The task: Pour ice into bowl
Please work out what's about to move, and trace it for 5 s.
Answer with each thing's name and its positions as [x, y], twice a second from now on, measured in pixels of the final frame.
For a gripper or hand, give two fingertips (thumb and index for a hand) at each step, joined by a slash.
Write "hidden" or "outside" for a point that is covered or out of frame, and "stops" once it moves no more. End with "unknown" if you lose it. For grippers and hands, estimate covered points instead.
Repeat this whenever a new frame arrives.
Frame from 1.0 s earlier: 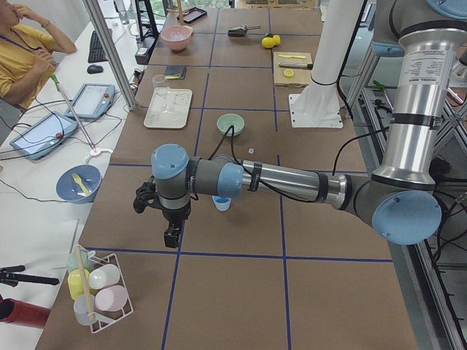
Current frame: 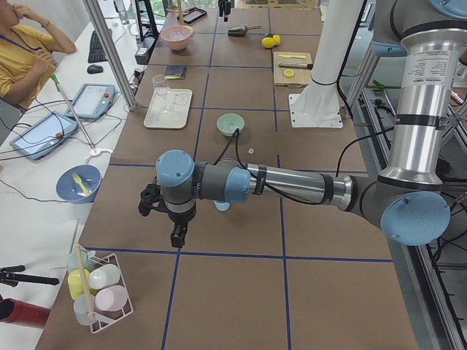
light green bowl: [231, 125] [231, 125] [231, 125] [231, 125] [229, 125] [227, 125] [225, 115] [222, 95] [220, 76] [226, 66] [231, 56]
robot's right gripper: [226, 23]/[222, 18] [226, 53]/[224, 47] [226, 88]/[227, 80] [227, 109]/[228, 99] [226, 118]/[226, 110] [227, 117]/[227, 116] [226, 112]/[226, 112] [221, 92]/[221, 91] [220, 69]/[220, 69] [228, 53]/[228, 53] [235, 42]/[235, 42]

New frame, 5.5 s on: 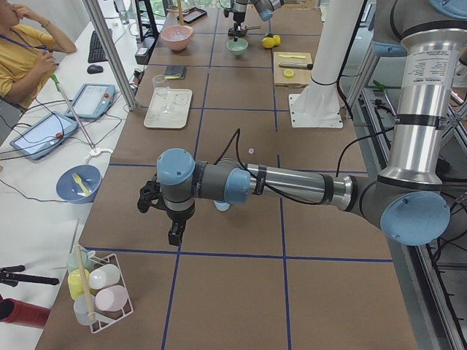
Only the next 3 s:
hand on the left: [20, 17]/[12, 9] [20, 17]/[12, 9] [20, 17]/[12, 9] [21, 19]/[14, 12] [25, 23]/[18, 20] [29, 28]/[23, 29] [22, 23]/[15, 17]
robot's left gripper: [179, 241]/[187, 216] [179, 241]/[187, 216] [179, 241]/[187, 215] [179, 241]/[187, 215] [179, 242]/[188, 216] [183, 246]/[191, 220] [192, 253]/[199, 227]
robot's right gripper: [236, 41]/[236, 41] [236, 42]/[236, 42] [234, 38]/[232, 33] [231, 16]/[229, 9] [241, 5]/outside [242, 7]/[242, 1] [243, 7]/[242, 1]

